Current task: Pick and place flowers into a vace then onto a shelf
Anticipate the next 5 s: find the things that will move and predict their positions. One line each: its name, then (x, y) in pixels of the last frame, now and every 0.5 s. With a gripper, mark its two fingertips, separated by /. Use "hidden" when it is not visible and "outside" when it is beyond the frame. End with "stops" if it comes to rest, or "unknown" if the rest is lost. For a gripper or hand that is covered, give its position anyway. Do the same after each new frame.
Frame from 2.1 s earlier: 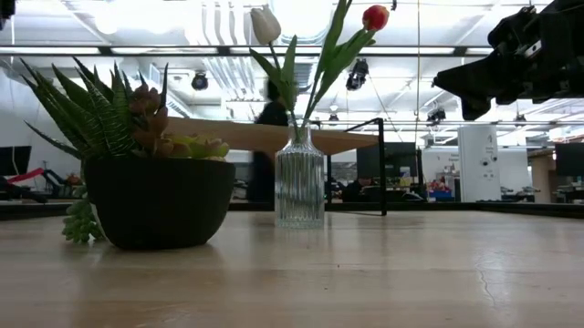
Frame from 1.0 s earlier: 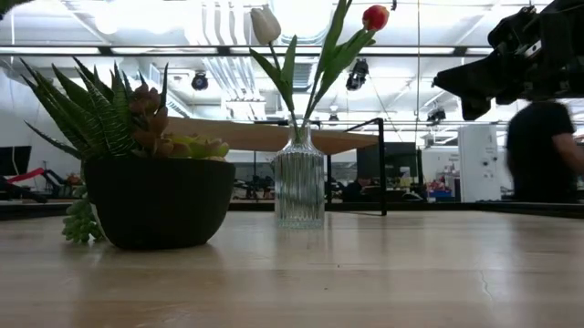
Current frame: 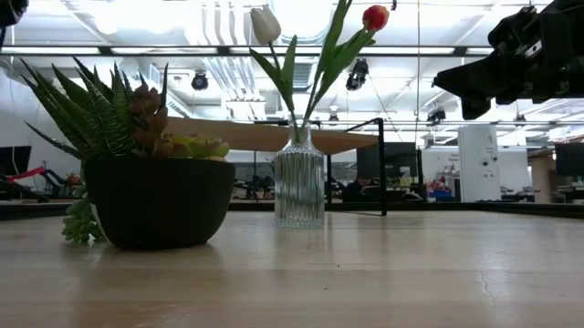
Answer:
robot's left gripper: outside outside outside outside outside (128, 15)/outside (124, 35)/(102, 19) (123, 30)/(100, 13) (123, 35)/(100, 19) (123, 37)/(101, 20) (123, 42)/(101, 26)
robot's right gripper: (435, 77)/(433, 79) (435, 77)/(433, 79) (435, 77)/(433, 79) (435, 77)/(433, 79) (433, 79)/(431, 82) (433, 79)/(430, 83) (434, 96)/(423, 112) (440, 86)/(421, 107) (392, 106)/(380, 120) (337, 114)/(335, 125) (304, 122)/(310, 134)

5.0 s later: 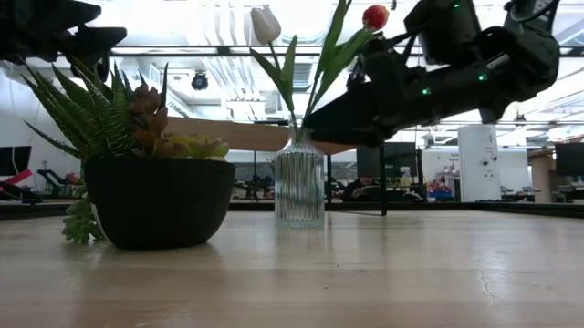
ribbed glass vase with tulips: (300, 173) (300, 173) (300, 173) (300, 136) (300, 90) (304, 72) (316, 97) (315, 101) (316, 105) stops
robot's right gripper: (304, 122)/(310, 134) (286, 123)/(294, 135) (288, 126)/(293, 133) (289, 128)/(292, 132) (286, 69)/(289, 76) (305, 20)/(308, 25) (310, 65)/(314, 68) (310, 77)/(315, 80) (309, 76)/(314, 80) (309, 77)/(316, 83) (325, 73)/(333, 81)

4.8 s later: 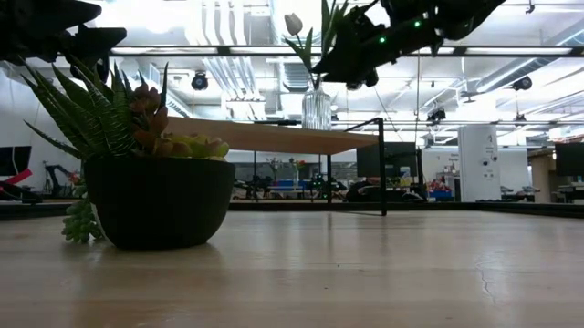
robot's left gripper: (123, 43)/(101, 27) (122, 46)/(100, 30) (122, 46)/(100, 30) (124, 45)/(103, 28) (129, 41)/(94, 11) (123, 38)/outside (54, 89)/(27, 53) outside outside outside outside
robot's right gripper: (313, 69)/(322, 77) (357, 73)/(358, 83) (429, 70)/(422, 82) (452, 66)/(442, 76) (450, 74)/(440, 84) stops

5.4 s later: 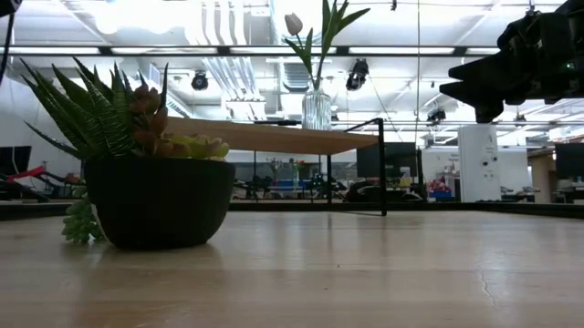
clear glass vase with red flower: hidden hidden hidden (7, 23) (81, 27) (203, 33) (217, 73) (221, 91) stops
robot's left gripper: outside outside outside outside outside (205, 7)/(210, 0) (222, 60)/(230, 56) (227, 82)/(235, 80) (228, 86)/(237, 84) (227, 87)/(237, 85) (218, 79)/(233, 74)

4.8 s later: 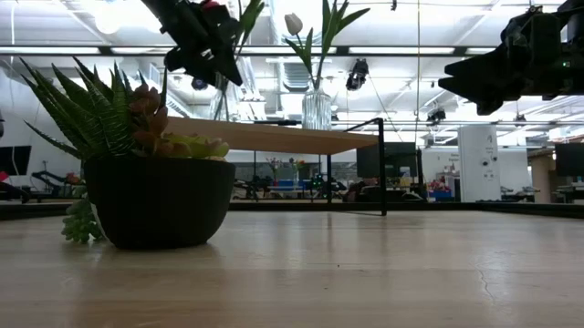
robot's left gripper: (225, 88)/(237, 84) (197, 68)/(210, 61) (176, 51)/(176, 42) (150, 24)/(150, 23) (127, 47)/(127, 47) (127, 73)/(127, 73) (128, 81)/(128, 81) stops
robot's right gripper: (443, 70)/(437, 82) (443, 71)/(437, 82) (443, 75)/(437, 86) (443, 79)/(437, 90) (444, 79)/(438, 90) (459, 82)/(446, 93) (475, 74)/(455, 86) (470, 64)/(454, 77) (472, 71)/(456, 83) stops

